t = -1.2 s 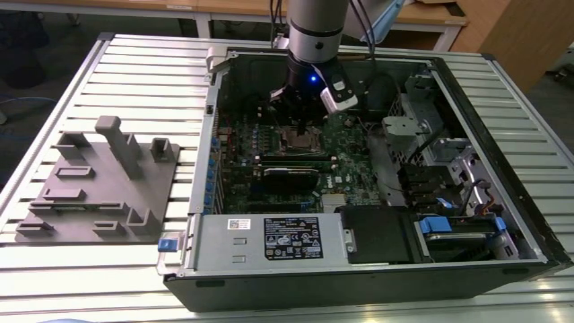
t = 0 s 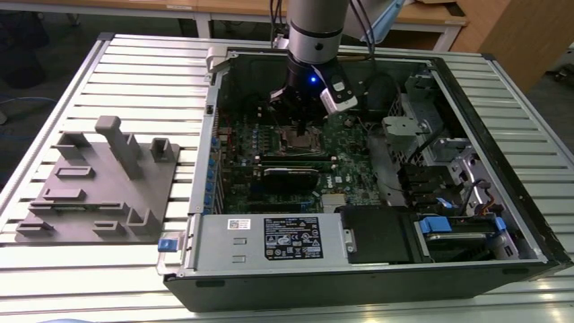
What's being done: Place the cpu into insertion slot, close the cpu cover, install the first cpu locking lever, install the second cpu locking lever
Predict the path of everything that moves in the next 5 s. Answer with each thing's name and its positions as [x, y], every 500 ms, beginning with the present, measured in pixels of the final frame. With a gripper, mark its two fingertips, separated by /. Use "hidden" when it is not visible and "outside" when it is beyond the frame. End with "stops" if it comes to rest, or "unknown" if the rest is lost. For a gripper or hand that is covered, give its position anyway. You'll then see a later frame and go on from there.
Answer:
gripper: [300, 134]/[300, 134] [300, 134]/[300, 134] [300, 134]/[300, 134] [300, 134]/[300, 134] [296, 134]/[296, 134] [293, 134]/[293, 134] [291, 135]/[291, 135] [288, 135]/[288, 135] stops

